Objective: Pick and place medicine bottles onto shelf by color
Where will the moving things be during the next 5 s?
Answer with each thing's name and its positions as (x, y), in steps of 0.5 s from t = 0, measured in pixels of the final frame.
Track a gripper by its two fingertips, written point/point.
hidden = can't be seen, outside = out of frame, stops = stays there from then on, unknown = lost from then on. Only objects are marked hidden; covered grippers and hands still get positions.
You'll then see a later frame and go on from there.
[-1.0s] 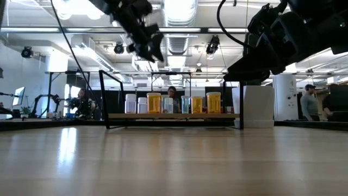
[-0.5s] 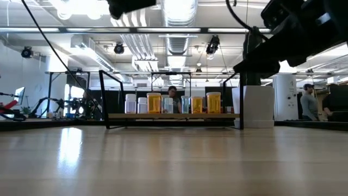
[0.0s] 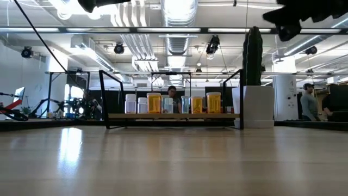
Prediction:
robot's left gripper: outside (105, 9)/outside (89, 33)/(87, 23) (89, 52)/(87, 46) (91, 47)/(91, 47) (93, 57)/(93, 57) (93, 58)/(93, 58) (93, 64)/(93, 64) (94, 69)/(94, 69) (94, 74)/(94, 74) (94, 76)/(94, 76)
robot's right gripper: (272, 6)/(260, 20) outside (294, 12)/(290, 16) (278, 37)/(278, 37) (281, 43)/(281, 43) (282, 43)/(282, 43) (267, 70)/(267, 70) (267, 76)/(267, 76) stops

